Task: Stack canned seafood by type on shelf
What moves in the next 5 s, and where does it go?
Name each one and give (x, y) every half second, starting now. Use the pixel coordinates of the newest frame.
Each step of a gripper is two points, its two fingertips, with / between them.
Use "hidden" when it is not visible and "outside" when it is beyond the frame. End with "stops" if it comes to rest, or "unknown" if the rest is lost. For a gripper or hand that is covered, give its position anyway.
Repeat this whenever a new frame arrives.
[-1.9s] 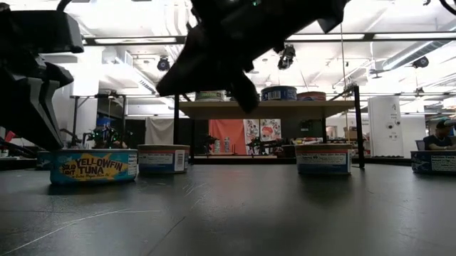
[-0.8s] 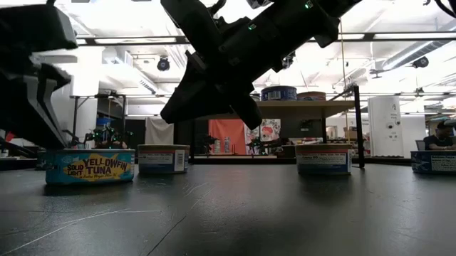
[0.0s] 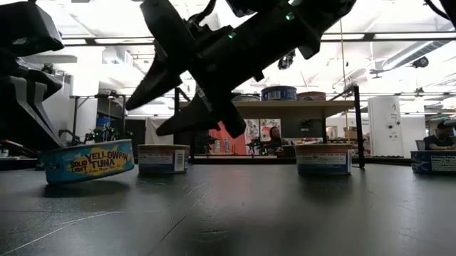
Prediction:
blue and yellow tuna can: (88, 161) (88, 162) (86, 163) (82, 163) (80, 161) (76, 159) (115, 140) (154, 121) (188, 85) (202, 58) (204, 44)
left gripper: (56, 151)/(63, 148) (56, 151)/(63, 148) (55, 151)/(61, 148) (51, 151)/(57, 148) (47, 149)/(54, 146) (45, 150)/(53, 144) (59, 98)/(67, 92) (74, 45)/(81, 39) (111, 15)/(117, 10) (147, 10)/(148, 10) (170, 12)/(167, 18)
right gripper: (127, 109)/(157, 133) (117, 128)/(147, 158) (101, 141)/(134, 174) (86, 144)/(120, 174) (78, 140)/(118, 174) (82, 139)/(110, 169) (119, 120)/(145, 145) (157, 100)/(179, 121) (194, 64)/(210, 85) (212, 37)/(224, 60) (216, 22)/(226, 46)

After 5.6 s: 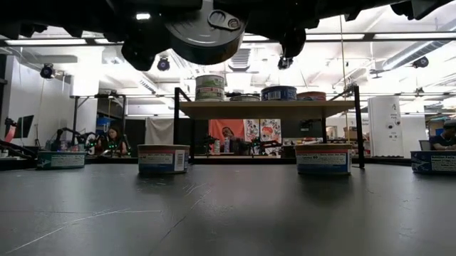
blue and yellow tuna can: (207, 28) (207, 33) hidden hidden (168, 2) (170, 1) (172, 1) (183, 2) (202, 2) (229, 8) hidden
left gripper: (198, 14)/(189, 27) (207, 16)/(196, 34) outside outside outside outside outside outside outside (163, 13)/(169, 37) (153, 30)/(153, 38)
right gripper: (222, 4)/(229, 28) (216, 1)/(235, 34) outside outside outside outside outside outside outside (235, 0)/(239, 2) outside

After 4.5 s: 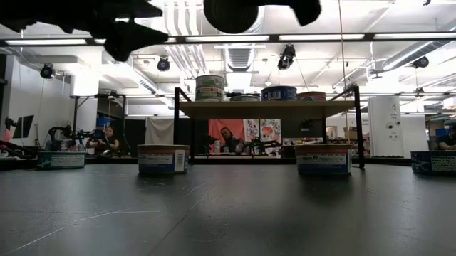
blue and yellow tuna can: (231, 9) hidden (249, 11) (238, 31) (224, 55) (214, 73) (214, 79) (213, 84) (213, 89) (212, 93) (212, 93)
left gripper: (163, 13)/(169, 37) (152, 31)/(152, 38) (151, 50)/(149, 55) (151, 47)/(148, 54) (151, 41)/(149, 51) (151, 37)/(149, 49) (149, 40)/(147, 51) (148, 43)/(146, 54) stops
right gripper: (235, 0)/(239, 2) outside (252, 0)/(254, 4) (241, 18)/(241, 26) (228, 39)/(227, 51) (218, 56)/(216, 71) (217, 63)/(215, 76) (216, 70)/(215, 82) (214, 78)/(212, 92) (209, 85)/(206, 93) (211, 76)/(210, 82)

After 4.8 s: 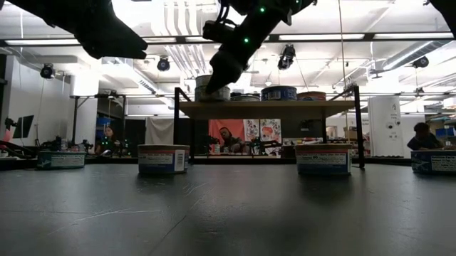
left gripper: (148, 46)/(146, 56) (148, 46)/(146, 56) (148, 49)/(146, 55) (148, 52)/(146, 55) (148, 53)/(145, 57) (147, 52)/(145, 57) (147, 52)/(145, 57) (147, 53)/(145, 58) (151, 57)/(149, 61) (150, 61)/(147, 65) (137, 77)/(134, 81)
right gripper: (209, 85)/(206, 93) (213, 67)/(215, 70) (217, 72)/(219, 75) (221, 78)/(224, 80) (226, 31)/(228, 34) (227, 63)/(230, 65) (229, 77)/(232, 79) (232, 78)/(235, 80) (221, 88)/(224, 90) (220, 91)/(223, 94) (227, 97)/(230, 101)

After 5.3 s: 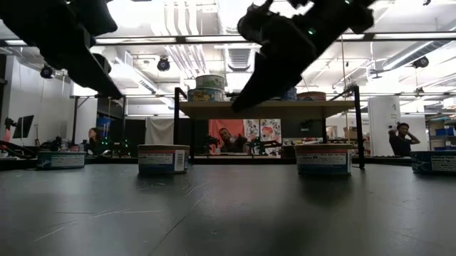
teal can with white label: (61, 160) (61, 160) (61, 160) (61, 160) (61, 160) (61, 160) (62, 160) (63, 160) (66, 161) (68, 161) (71, 161)
left gripper: (122, 96)/(118, 99) (114, 102)/(110, 104) (102, 111)/(101, 112) (90, 133)/(93, 132) (83, 143)/(86, 142) (76, 152)/(78, 151) (73, 154)/(75, 152) (71, 153)/(73, 152) (70, 152)/(73, 151) (73, 152)/(76, 151) (76, 152)/(80, 151)
right gripper: (232, 107)/(235, 112) (260, 86)/(263, 91) (275, 73)/(278, 78) (278, 73)/(280, 78) (282, 71)/(285, 75) (287, 68)/(290, 73) stops

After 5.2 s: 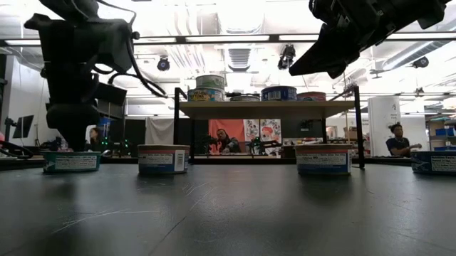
teal can with white label: (72, 161) (71, 162) (61, 164) (55, 165) (55, 165) (55, 165) (48, 167) (39, 169) (36, 169) (40, 169) (46, 169)
left gripper: (78, 152)/(81, 151) (76, 152)/(80, 151) (64, 152)/(70, 151) (47, 148)/(54, 146) (36, 137)/(43, 135) (32, 143)/(40, 141) (25, 151)/(34, 150) (14, 151)/(24, 149) (5, 151)/(13, 149) (1, 152)/(9, 150) (3, 152)/(13, 151)
right gripper: (289, 70)/(291, 75) (289, 70)/(292, 76) (290, 69)/(293, 75) (289, 61)/(292, 67) (282, 62)/(284, 69) (281, 58)/(284, 66) (287, 50)/(290, 58) (300, 64)/(304, 72) (313, 73)/(318, 81) (325, 67)/(329, 76) (333, 64)/(336, 73)

